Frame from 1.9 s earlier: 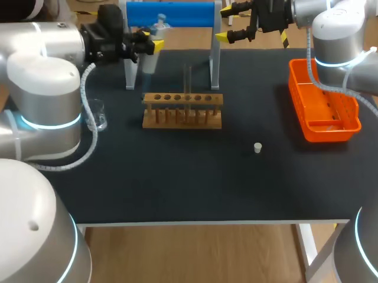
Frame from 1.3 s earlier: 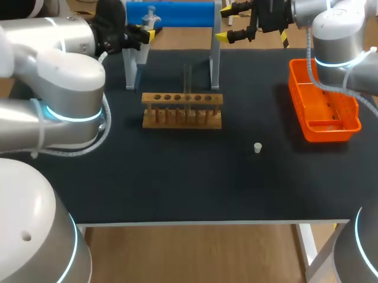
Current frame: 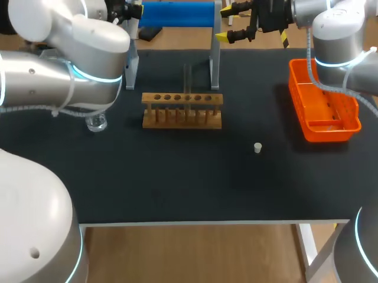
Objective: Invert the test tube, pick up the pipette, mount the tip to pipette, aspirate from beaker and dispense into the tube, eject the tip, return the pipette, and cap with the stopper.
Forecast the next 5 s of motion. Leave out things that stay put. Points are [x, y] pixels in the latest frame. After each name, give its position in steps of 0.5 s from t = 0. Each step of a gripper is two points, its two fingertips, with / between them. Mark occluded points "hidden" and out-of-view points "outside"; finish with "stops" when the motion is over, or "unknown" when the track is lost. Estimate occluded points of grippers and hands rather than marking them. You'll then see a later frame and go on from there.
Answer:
white pipette: [133, 23] [133, 21] hidden hidden hidden hidden hidden hidden [146, 27] [142, 31] [142, 31]
robot's left gripper: [134, 6]/[141, 8] [136, 4]/[143, 6] [140, 4]/[147, 6] [141, 9]/[148, 10] [140, 7]/[147, 8] [137, 6]/[145, 7] [138, 7]/[145, 8] [139, 9]/[146, 10] [135, 11]/[158, 14] [143, 9]/[168, 13] [155, 17]/[176, 28]

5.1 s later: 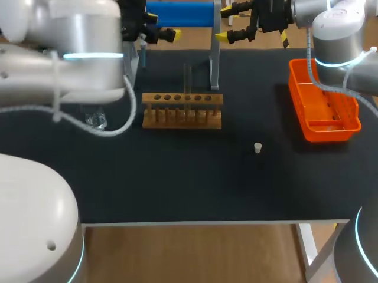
robot's left gripper: [159, 19]/[179, 32] [169, 35]/[182, 52] [170, 36]/[181, 54] [173, 46]/[182, 66] [184, 56]/[190, 75] [190, 63]/[195, 83] [195, 67]/[200, 88] stops

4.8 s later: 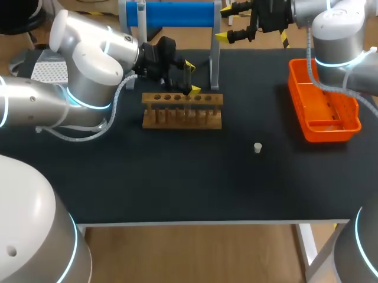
robot's right gripper: [215, 37]/[218, 16] [237, 47]/[240, 25] [274, 93]/[277, 68] [283, 138]/[285, 112] [276, 162]/[278, 138] [265, 162]/[267, 139] [255, 162]/[259, 140] [253, 156]/[257, 138] [253, 151]/[255, 141] stops

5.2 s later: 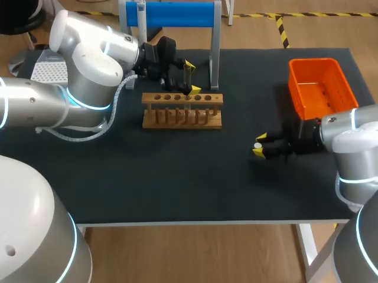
small white stopper: [258, 147] [256, 146] [258, 110] [256, 98] [254, 87] [235, 73] [212, 61] [197, 57] [191, 57] [188, 60] [188, 61]
robot's right gripper: [253, 152]/[255, 143] [253, 148]/[254, 144] [254, 113]/[254, 108] [250, 87]/[250, 82] [251, 87]/[251, 82] [232, 77]/[232, 73] [207, 62]/[207, 57] [193, 58]/[192, 54] [186, 59]/[185, 55] [186, 64]/[185, 59] [185, 63]/[185, 59]

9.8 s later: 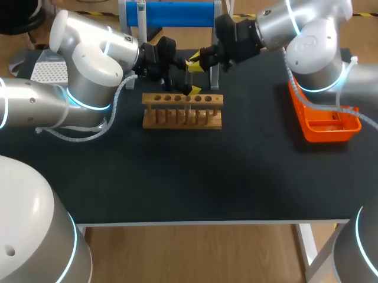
small white stopper: [191, 65] [190, 62] [189, 60] [187, 60] [187, 61] [188, 61] [188, 61] [188, 58] [188, 62] stops
robot's right gripper: [189, 68]/[189, 64] [188, 66]/[189, 62] [185, 62]/[185, 58] [183, 62]/[183, 58] [183, 60]/[184, 56] [184, 61]/[184, 57] [184, 63]/[184, 59] [184, 60]/[184, 56] [185, 64]/[185, 60] [185, 67]/[185, 63] [189, 69]/[189, 56]

